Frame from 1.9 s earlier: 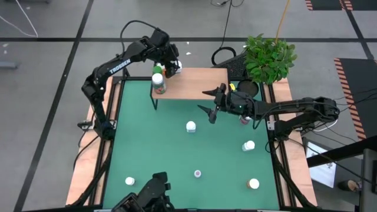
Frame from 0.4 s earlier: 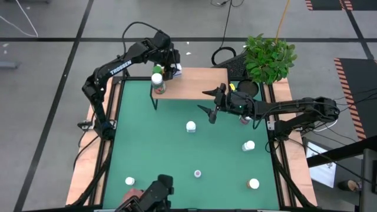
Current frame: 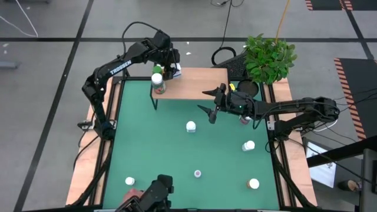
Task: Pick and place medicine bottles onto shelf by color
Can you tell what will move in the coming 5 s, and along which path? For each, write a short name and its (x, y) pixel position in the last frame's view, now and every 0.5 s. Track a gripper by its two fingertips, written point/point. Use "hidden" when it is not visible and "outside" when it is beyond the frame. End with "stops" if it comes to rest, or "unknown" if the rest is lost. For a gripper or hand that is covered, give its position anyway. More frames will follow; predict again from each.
robot's left gripper: (178, 63)/(178, 71) (178, 59)/(178, 69) (172, 85)/(173, 93) (183, 115)/(184, 122) (188, 130)/(189, 136) (182, 138)/(182, 145) (178, 127)/(179, 132) (176, 122)/(177, 126) (175, 121)/(177, 125) stops
robot's right gripper: (197, 104)/(202, 91) (197, 104)/(202, 91) (196, 113)/(198, 99) (200, 126)/(202, 113) (204, 138)/(207, 127) (202, 133)/(206, 121) (185, 99)/(188, 90) (174, 80)/(174, 80) (172, 76)/(172, 76) (174, 72)/(174, 72) (173, 76)/(173, 76)

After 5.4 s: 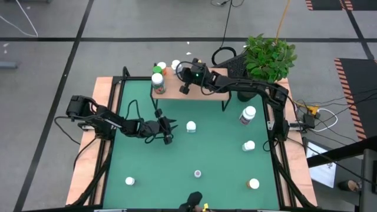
robot's left gripper: (177, 121)/(178, 125) (177, 121)/(178, 126) (177, 121)/(178, 126) (177, 122)/(178, 126) (177, 124)/(178, 128) (177, 126)/(178, 130) (177, 127)/(179, 131) (178, 129)/(179, 134) (178, 127)/(179, 131) (178, 126)/(180, 130) (180, 133)/(180, 138)
robot's right gripper: (180, 71)/(180, 71) (185, 65)/(185, 65) (182, 63)/(182, 63) (179, 69)/(179, 69) (179, 79)/(179, 79) (177, 79)/(177, 79) (176, 92)/(176, 92) (181, 98)/(181, 98) (195, 105)/(195, 105) (195, 113)/(195, 113) (197, 108)/(197, 105)

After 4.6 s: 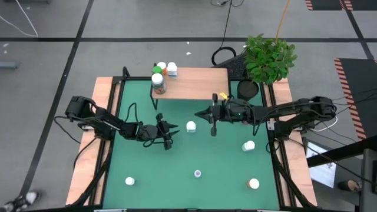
robot's left gripper: (178, 126)/(180, 131) (181, 137)/(180, 142) (185, 143)/(185, 150) (192, 135)/(192, 146) (192, 138)/(191, 149) (192, 139)/(191, 150) (193, 138)/(192, 151) (203, 141)/(203, 155) (217, 142)/(216, 155) (217, 140)/(216, 153) (217, 138)/(216, 151)
robot's right gripper: (195, 113)/(195, 113) (198, 111)/(199, 106) (202, 124)/(204, 117) (207, 133)/(208, 126) (209, 134)/(210, 127) (211, 138)/(211, 130) (211, 134)/(212, 126) (214, 134)/(214, 126) (214, 136)/(215, 129) (214, 137)/(215, 129) (220, 135)/(220, 128)

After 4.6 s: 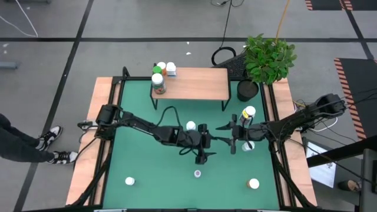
large white bottle with red label: (247, 115) (247, 115) (247, 115) (247, 115) (247, 115) (247, 115) (247, 115) (245, 113) (242, 112) (239, 112) (236, 112)
robot's left gripper: (217, 139)/(216, 152) (217, 138)/(216, 151) (223, 132)/(222, 145) (225, 126)/(224, 139) stops
robot's right gripper: (215, 137)/(215, 129) (221, 135)/(222, 128) (231, 136)/(232, 128) (237, 142)/(238, 133) (243, 140)/(246, 131) (248, 140)/(251, 131) (248, 133)/(252, 125) (244, 122)/(251, 116) (240, 119)/(250, 113) (234, 117)/(243, 108) (233, 115)/(241, 108)

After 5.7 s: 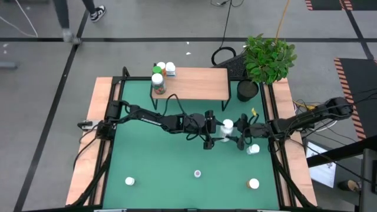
large white bottle with red label: (226, 130) (222, 133) (220, 134) (217, 129) (215, 124) (212, 119) (198, 102) (184, 85) (175, 75) stops
robot's left gripper: (225, 125)/(224, 138) (224, 122)/(225, 135) (224, 125)/(224, 136) (219, 120)/(222, 135) (221, 121)/(222, 132) (214, 111)/(216, 121) (191, 84)/(196, 93) (177, 69)/(184, 76) (172, 67)/(181, 75) (172, 67)/(182, 78) (181, 86)/(189, 98)
robot's right gripper: (225, 135)/(227, 126) (221, 138)/(222, 127) (218, 138)/(220, 127) (217, 137)/(220, 124) (218, 137)/(220, 124) (219, 131)/(223, 119) (221, 130)/(225, 117) (221, 130)/(225, 118) (221, 130)/(225, 118) (221, 130)/(225, 118) (221, 133)/(224, 121)

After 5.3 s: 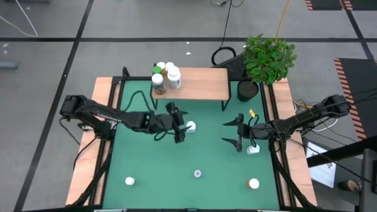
small white bottle with teal label: (191, 127) (191, 127) (191, 127) (186, 120) (178, 94) (174, 90) stops
robot's left gripper: (189, 112)/(192, 124) (194, 121)/(195, 132) (191, 121)/(192, 129) (187, 115)/(188, 122) (177, 89)/(180, 97) (173, 84)/(176, 91) (173, 84)/(177, 92) (171, 81)/(176, 91) (174, 83)/(178, 94) (173, 82)/(178, 94) (171, 79)/(177, 92)

